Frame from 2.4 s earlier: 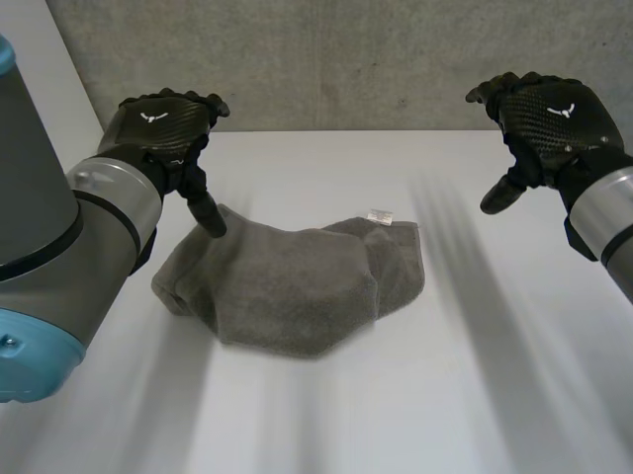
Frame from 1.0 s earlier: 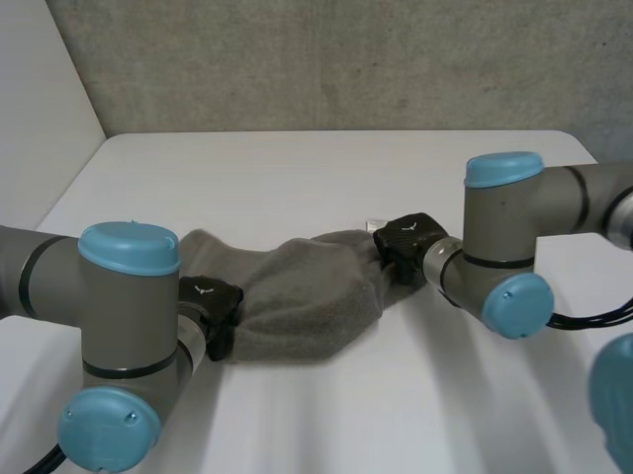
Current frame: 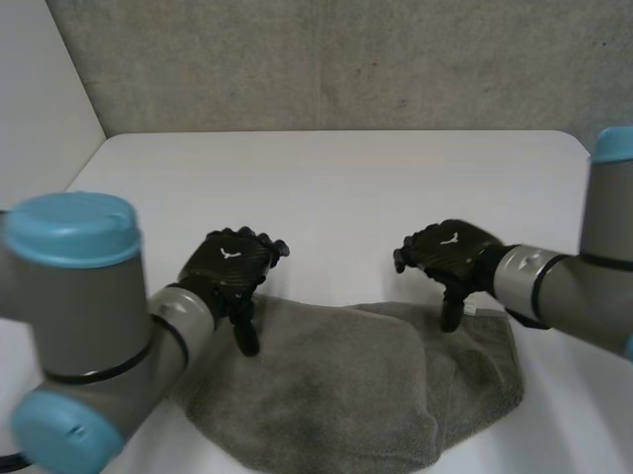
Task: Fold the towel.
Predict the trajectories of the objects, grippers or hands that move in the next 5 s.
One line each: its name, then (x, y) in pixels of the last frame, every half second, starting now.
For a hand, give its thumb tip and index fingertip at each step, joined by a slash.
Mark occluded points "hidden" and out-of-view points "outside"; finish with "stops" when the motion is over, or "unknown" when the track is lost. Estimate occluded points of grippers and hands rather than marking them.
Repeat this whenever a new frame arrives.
gray towel: (341, 380) (317, 275) (293, 221) (269, 247) (263, 286) (263, 286) (272, 288) (297, 302) (312, 309) (309, 305) (313, 292)
left robot hand: (250, 352)/(286, 252) (239, 218)/(257, 159) (231, 203)/(242, 163) (228, 363)/(247, 311) (210, 344)/(250, 252) (263, 281)/(287, 212) (346, 291)/(376, 242) (280, 346)/(319, 268) (235, 373)/(274, 291) (222, 360)/(248, 310) (211, 351)/(234, 300)
right robot hand: (448, 327)/(399, 268) (454, 179)/(424, 137) (451, 155)/(425, 117) (434, 317)/(390, 260) (415, 328)/(370, 266) (420, 367)/(376, 303) (473, 305)/(437, 241) (434, 298)/(382, 243) (388, 294)/(338, 252) (333, 295)/(313, 269) (365, 305)/(346, 282)

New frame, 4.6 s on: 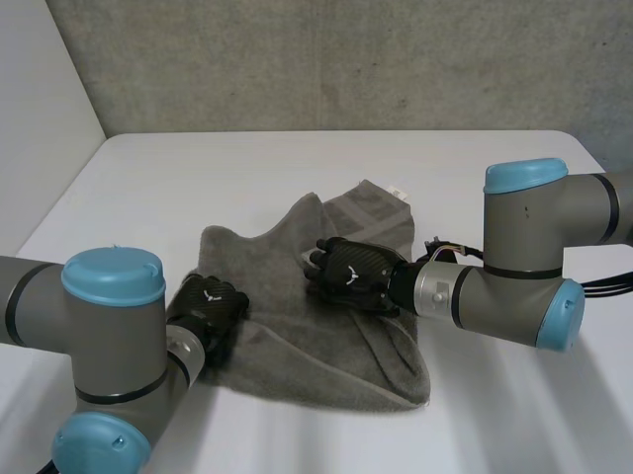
gray towel: (309, 304) (314, 289) (318, 273) (321, 261) (318, 262) (318, 262) (318, 262) (334, 237) (338, 270) (325, 86) (328, 216)
left robot hand: (220, 357)/(242, 314) (208, 349)/(232, 296) (197, 341)/(221, 279) (187, 339)/(212, 269) (185, 357)/(213, 287) (192, 361)/(218, 295) (201, 355)/(226, 296) (153, 222)/(178, 143) (178, 225)/(196, 173) outside (182, 241)/(193, 199)
right robot hand: (321, 295)/(308, 273) (375, 308)/(356, 284) (430, 320)/(404, 295) (473, 328)/(445, 301) (474, 323)/(450, 294) (477, 323)/(453, 294) (486, 318)/(461, 287) (563, 162)/(539, 131) (515, 219)/(488, 198) outside (481, 254)/(454, 222)

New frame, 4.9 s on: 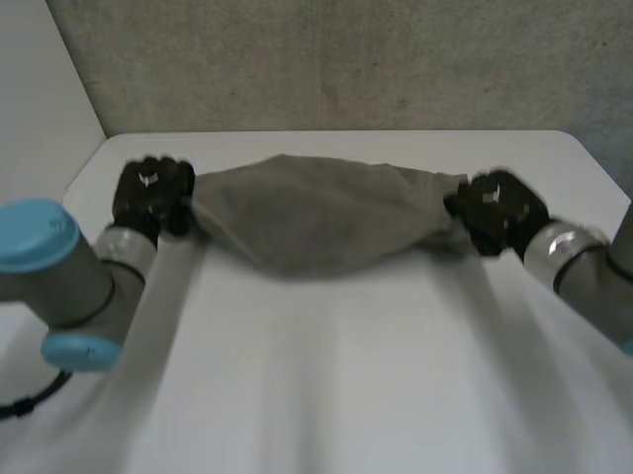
gray towel: (326, 210) (333, 241) (333, 238) (335, 241) (336, 247) (336, 244) (342, 239) (351, 243) (351, 231) (350, 227) (348, 232)
left robot hand: (181, 227)/(188, 188) (188, 294)/(212, 247) (189, 303)/(215, 254) (188, 307)/(216, 257) (185, 307)/(214, 256) (181, 306)/(212, 254) (156, 277)/(181, 226) (152, 272)/(172, 228) (182, 225)/(195, 191) (198, 210)/(206, 159) (195, 245)/(201, 165)
right robot hand: (479, 242)/(451, 209) (489, 303)/(465, 271) (505, 302)/(480, 256) (518, 295)/(496, 242) (516, 298)/(498, 249) (520, 288)/(502, 254) (568, 231)/(552, 209) (588, 226)/(568, 205) (543, 198)/(529, 174) (513, 203)/(498, 159) (518, 243)/(500, 197)

